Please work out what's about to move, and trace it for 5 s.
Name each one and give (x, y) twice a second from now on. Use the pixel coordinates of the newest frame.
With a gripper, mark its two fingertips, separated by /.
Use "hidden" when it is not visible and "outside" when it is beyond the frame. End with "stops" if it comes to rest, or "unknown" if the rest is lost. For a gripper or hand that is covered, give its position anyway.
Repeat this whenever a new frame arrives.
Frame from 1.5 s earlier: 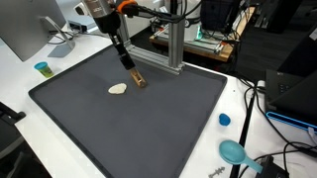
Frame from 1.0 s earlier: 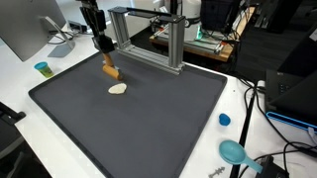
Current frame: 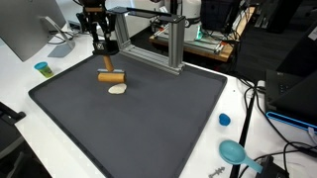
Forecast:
wooden roller with black grip block: (109, 63) (109, 67) (110, 71) (111, 75) (112, 77) (111, 75) (111, 73) (113, 73) (115, 71) (115, 68) (116, 66)
gripper: (98, 44)/(108, 45) (98, 48)/(108, 49) (102, 55)/(113, 56) (101, 59)/(110, 59) (104, 60)/(114, 60) (102, 58)/(111, 58) (102, 57)/(112, 57) (105, 56)/(115, 56) (107, 55)/(117, 54) (107, 53)/(116, 53) (107, 50)/(116, 50)

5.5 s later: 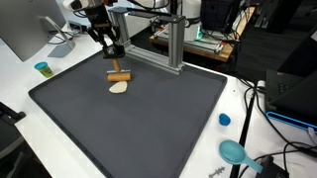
wooden roller with black grip block: (116, 64) (106, 44) (128, 29) (145, 20) (156, 16) (157, 19) (160, 30) (157, 27) (157, 25) (158, 25) (159, 26)
gripper: (107, 50)/(116, 49) (96, 23)/(106, 22) outside outside outside outside (156, 8)/(164, 10) (151, 3)/(159, 5) (152, 3)/(160, 4) (151, 5)/(159, 5) (145, 2)/(160, 2)

